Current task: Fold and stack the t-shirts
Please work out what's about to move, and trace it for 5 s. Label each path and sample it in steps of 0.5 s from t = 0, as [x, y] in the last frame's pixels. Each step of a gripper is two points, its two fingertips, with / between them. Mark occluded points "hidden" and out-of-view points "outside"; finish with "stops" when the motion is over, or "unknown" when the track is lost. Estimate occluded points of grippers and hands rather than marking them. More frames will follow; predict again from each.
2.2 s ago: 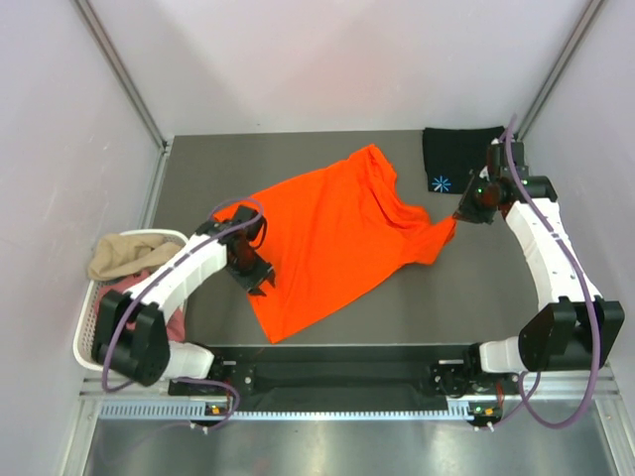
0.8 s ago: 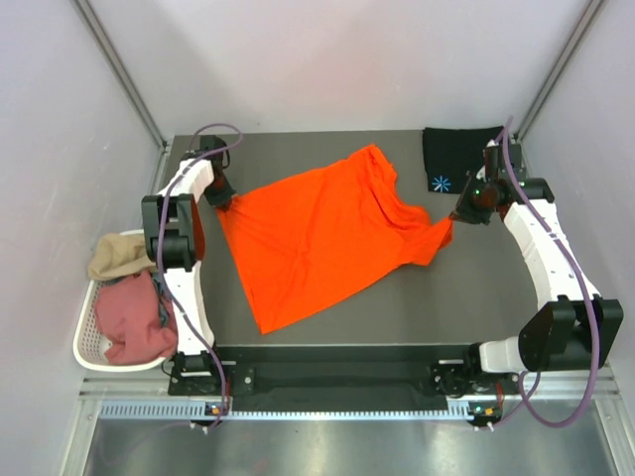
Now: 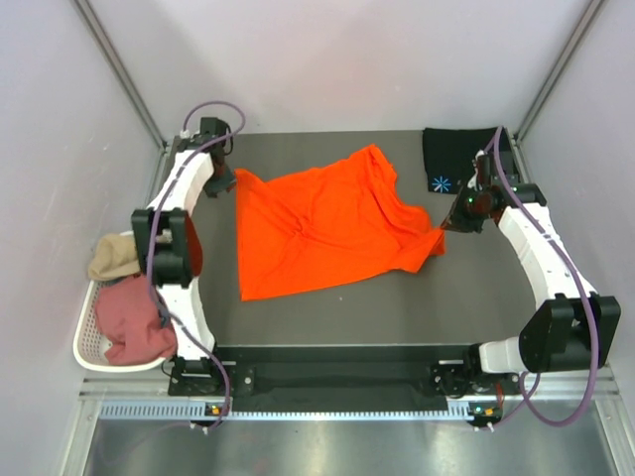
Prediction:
orange t-shirt: [326, 224] [328, 224] [328, 224] [328, 224] [328, 224] [333, 209] [328, 174] [319, 169] [332, 148] [340, 110] [331, 69]
robot's left gripper: [217, 196]/[227, 191] [237, 283]/[245, 273] [241, 308]/[248, 293] [243, 304]/[248, 292] [246, 297]/[246, 297] [235, 235]/[235, 235] [185, 155]/[185, 155] [177, 122]/[177, 122] [172, 77]/[172, 77] [173, 28]/[173, 28] [171, 11]/[171, 11]
robot's right gripper: [444, 226]/[444, 226] [435, 229]/[435, 229] [431, 230]/[431, 230] [432, 230]/[432, 230] [433, 229]/[433, 230] [439, 197]/[440, 197] [469, 120]/[469, 120] [473, 75]/[473, 75] [493, 2]/[493, 2] outside outside

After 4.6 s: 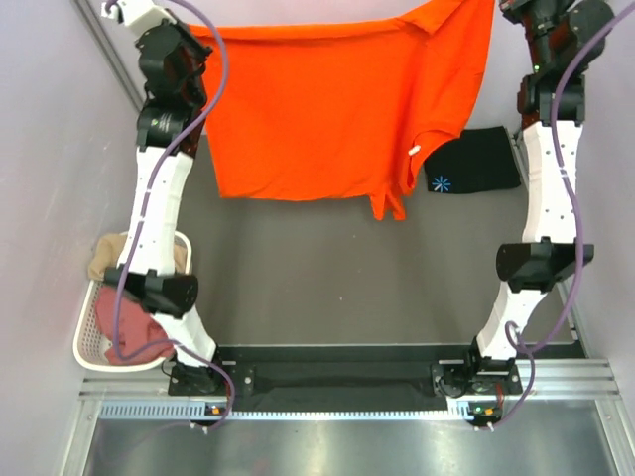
orange t-shirt: [341, 105] [330, 64] [343, 101] [329, 206] [334, 164] [338, 146] [333, 181] [334, 112] [335, 136] [329, 193] [318, 237]
robot's left gripper: [180, 26]/[180, 26] [166, 8]/[166, 8] [107, 37]/[107, 37] [90, 90]/[90, 90] [132, 79]/[132, 79] [108, 107]/[108, 107] [134, 88]/[134, 88] [175, 37]/[175, 37] [176, 73]/[176, 73] [187, 217]/[187, 217] [197, 281]/[197, 281]
robot's right gripper: outside outside outside [585, 48]/[585, 48] [546, 40]/[546, 40] [577, 71]/[577, 71] [548, 47]/[549, 47] outside [503, 42]/[503, 42] [454, 214]/[454, 214] [434, 290]/[434, 290]

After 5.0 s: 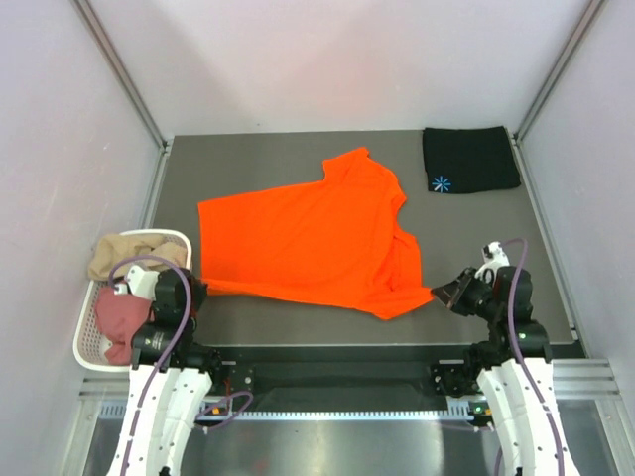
orange t-shirt: [317, 239] [316, 244] [315, 244] [314, 244] [314, 240] [314, 235] [334, 232] [334, 236] [334, 232] stops
robot's left gripper: [197, 281]/[197, 281] [200, 286]/[200, 286] [217, 305]/[217, 305] [213, 303]/[213, 303] [206, 292]/[206, 292] [216, 284]/[216, 284] [223, 285]/[223, 285] [217, 285]/[217, 285] [222, 284]/[222, 284] [224, 277]/[224, 277] [223, 276]/[223, 276]
robot's right gripper: [434, 290]/[434, 290] [421, 302]/[421, 302] [392, 280]/[393, 280] [399, 263]/[399, 263] [401, 244]/[401, 244] [409, 249]/[409, 249] [445, 257]/[445, 257] [443, 263]/[443, 263] [433, 222]/[434, 222] [425, 214]/[425, 214] [421, 208]/[421, 208]

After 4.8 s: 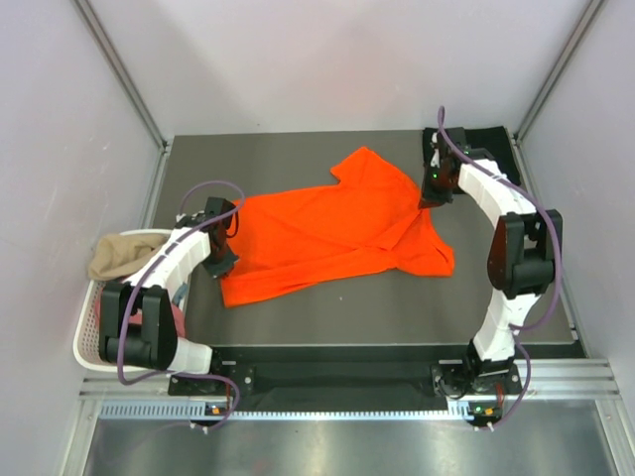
orange t-shirt: [334, 229] [334, 228] [334, 228] [334, 227] [334, 227] [334, 227] [334, 227] [334, 227] [341, 232] [351, 241] [351, 242]
robot's left gripper: [224, 276]/[224, 276] [224, 275]/[224, 275] [224, 273]/[224, 273] [223, 271]/[223, 271] [220, 269]/[224, 267] [220, 256]/[232, 249] [257, 284]/[260, 282] [251, 299]/[251, 298] [251, 299]/[251, 299] [244, 302]/[244, 302] [239, 291]/[249, 284]
robot's right gripper: [421, 207]/[422, 207] [418, 202]/[418, 202] [416, 205]/[417, 205] [417, 203]/[417, 203] [414, 204]/[416, 204] [411, 215]/[436, 221] [457, 253]/[470, 259] [449, 252]/[463, 260] [455, 261]/[455, 262] [479, 281]/[479, 281] [462, 240]/[481, 246]

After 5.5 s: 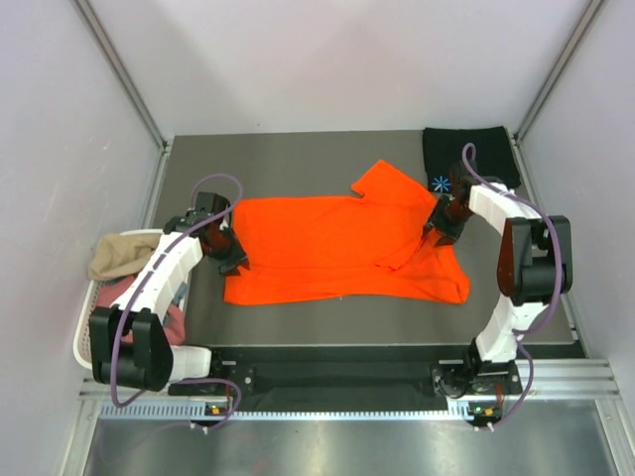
robot's left gripper: [239, 273]/[248, 268] [238, 269]/[244, 266] [237, 269]/[242, 267] [236, 272]/[241, 269] [236, 275]/[241, 272] [234, 275]/[239, 272] [235, 276]/[240, 274] [241, 279]/[245, 277] [249, 284]/[252, 282] stops
robot's right gripper: [424, 238]/[435, 244] [419, 236]/[427, 241] [416, 231]/[416, 231] [416, 220]/[416, 220] [413, 213]/[413, 213] [410, 207]/[410, 207] [407, 211]/[408, 212] [416, 205]/[442, 211] [467, 267]/[489, 279] [457, 276]/[469, 291] [462, 279]/[468, 286]

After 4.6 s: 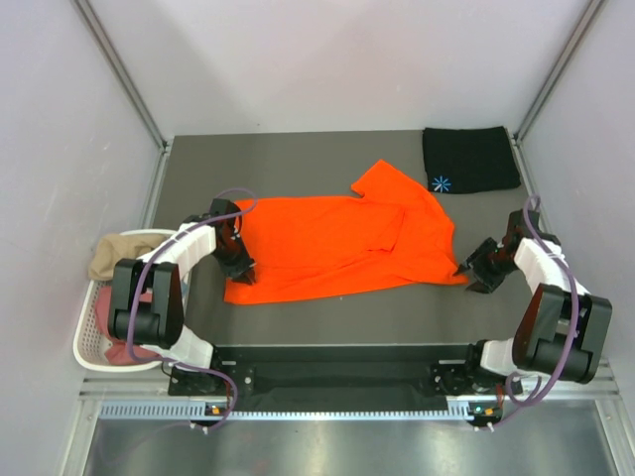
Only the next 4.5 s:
orange t-shirt: [348, 239] [349, 240] [350, 240] [354, 243] [359, 246] stops
robot's left gripper: [251, 282]/[254, 281] [250, 287]/[253, 285] [249, 289]/[252, 288] [249, 290]/[251, 289] [238, 281]/[246, 276] [243, 292]/[246, 290] [244, 299]/[246, 296] [242, 291]/[252, 283] [241, 279]/[249, 273] [240, 275]/[248, 269]
robot's right gripper: [457, 275]/[468, 288] [463, 281]/[469, 288] [467, 287]/[468, 288] [481, 287]/[482, 287] [483, 287]/[489, 291] [469, 259]/[483, 265] [461, 284]/[475, 289] [426, 235]/[448, 241] [402, 252]/[413, 257] [389, 253]/[396, 256]

